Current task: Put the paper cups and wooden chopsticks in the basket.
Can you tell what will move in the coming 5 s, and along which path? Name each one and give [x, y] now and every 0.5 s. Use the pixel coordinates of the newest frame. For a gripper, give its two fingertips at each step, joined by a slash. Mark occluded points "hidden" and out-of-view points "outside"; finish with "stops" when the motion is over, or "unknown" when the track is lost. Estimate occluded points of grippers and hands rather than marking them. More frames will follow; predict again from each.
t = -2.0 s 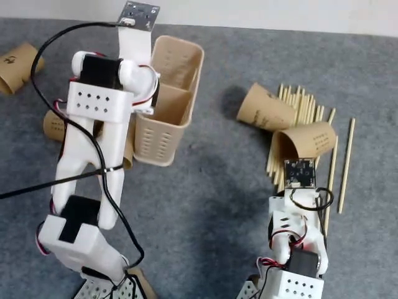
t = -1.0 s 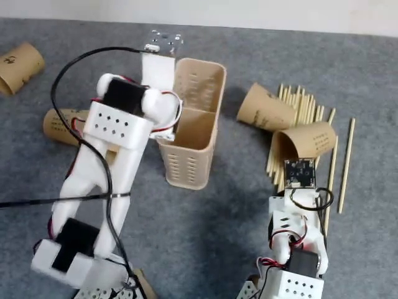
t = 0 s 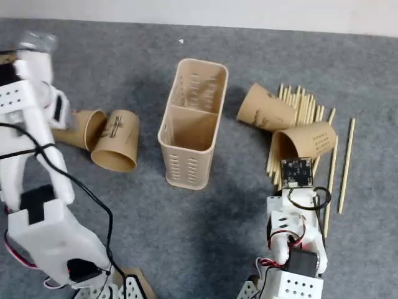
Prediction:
brown paper cup: [116, 141] [116, 141] [116, 141] [120, 110] [144, 81] [192, 77] [203, 84] [200, 85] stops
left gripper: [73, 123]/[46, 122] [103, 162]/[80, 138] [111, 157]/[98, 143] [109, 118]/[100, 109] [127, 83]/[121, 78] [177, 81]/[166, 75] [177, 91]/[159, 83] [106, 104]/[84, 96] [93, 117]/[64, 113] [71, 119]/[46, 119] [58, 116]/[31, 115]

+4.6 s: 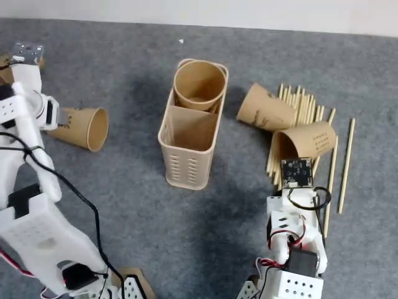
brown paper cup: [77, 128] [77, 128] [77, 127] [77, 129] [76, 131] [70, 129] [57, 124] [40, 117] [24, 111] [25, 110] [29, 107]
left gripper: [67, 120]/[42, 120] [56, 115]/[29, 114] [45, 111]/[15, 108] [83, 115]/[60, 104] [86, 122]/[62, 108] [82, 123]/[56, 109] [65, 118]/[42, 107] [38, 110]/[21, 104] [11, 103]/[0, 101] [31, 102]/[14, 100] [46, 99]/[31, 98]

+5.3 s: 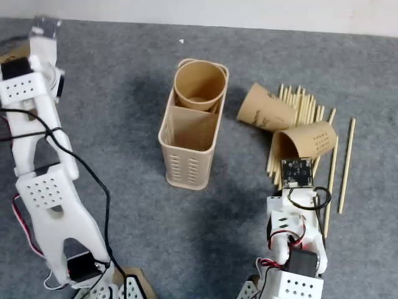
brown paper cup: [32, 102] [109, 16] [160, 37] [184, 56] [196, 72] [198, 82] stops
left gripper: [51, 97]/[45, 95] [128, 35]/[123, 31] [178, 55]/[172, 51] [202, 73]/[196, 70] [212, 84]/[201, 75] [179, 79]/[159, 67] [50, 59]/[32, 57] [6, 73]/[0, 73] [9, 80]/[0, 81] outside [16, 81]/[2, 81]

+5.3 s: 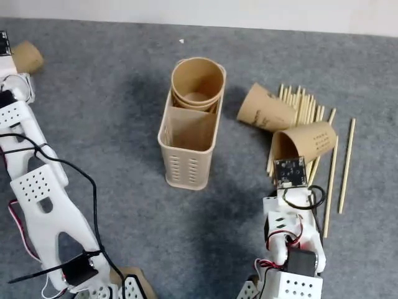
brown paper cup: [17, 66] [18, 67] [23, 70] [26, 73] [24, 72] [22, 70] [35, 95] [57, 115] [67, 115] [90, 89] [113, 63]
left gripper: [24, 78]/[6, 80] [12, 77]/[0, 78] [17, 79]/[8, 79] [19, 81]/[13, 80] [17, 80]/[11, 80] [15, 80]/[9, 80] [9, 106]/[0, 103] [27, 115]/[0, 115] [58, 128]/[32, 127] [78, 100]/[59, 99] [98, 72]/[86, 71]

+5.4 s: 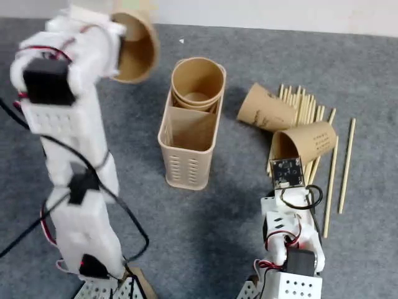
brown paper cup: [132, 42] [169, 68] [194, 80] [198, 76] stops
brown paper cup: [304, 143] [304, 143] [304, 143] [304, 143] [304, 143] [304, 143] [304, 143] [304, 143] [304, 143] [308, 140] [317, 131]
left gripper: [114, 50]/[108, 48] [151, 72]/[145, 70] [173, 82]/[160, 77] [170, 78]/[144, 71] [154, 96]/[128, 89] [130, 130]/[113, 126] [107, 164]/[97, 163] stops
right gripper: [286, 171]/[292, 171] [286, 171]/[292, 171] [286, 171]/[292, 171] [286, 171]/[292, 171] [287, 172]/[294, 171] [290, 172]/[297, 172] [294, 173]/[301, 173] [291, 165]/[302, 162] [288, 157]/[303, 151] [295, 146]/[310, 140] [319, 133]/[328, 130]

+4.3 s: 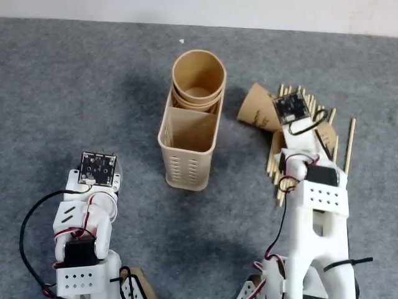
brown paper cup: [198, 87] [198, 87] [198, 87] [198, 87] [198, 87] [200, 87] [203, 86] [206, 85] [205, 86] [200, 85] [200, 85]
brown paper cup: [198, 83] [198, 83] [198, 83] [198, 83] [198, 83] [200, 82] [203, 81] [206, 81] [205, 81] [200, 81] [200, 81]
brown paper cup: [304, 143] [313, 135] [318, 123] [309, 98] [300, 72] [277, 63] [244, 64] [212, 66] [204, 69] [201, 74] [201, 74]
right gripper: [286, 152]/[303, 145] [310, 138]/[321, 134] [328, 123]/[334, 121] [324, 100]/[330, 100] [320, 78]/[326, 78] [297, 69]/[305, 69] [262, 71]/[271, 69] [226, 72]/[238, 69] [239, 89]/[258, 85] [269, 111]/[294, 107] [280, 121]/[294, 115]

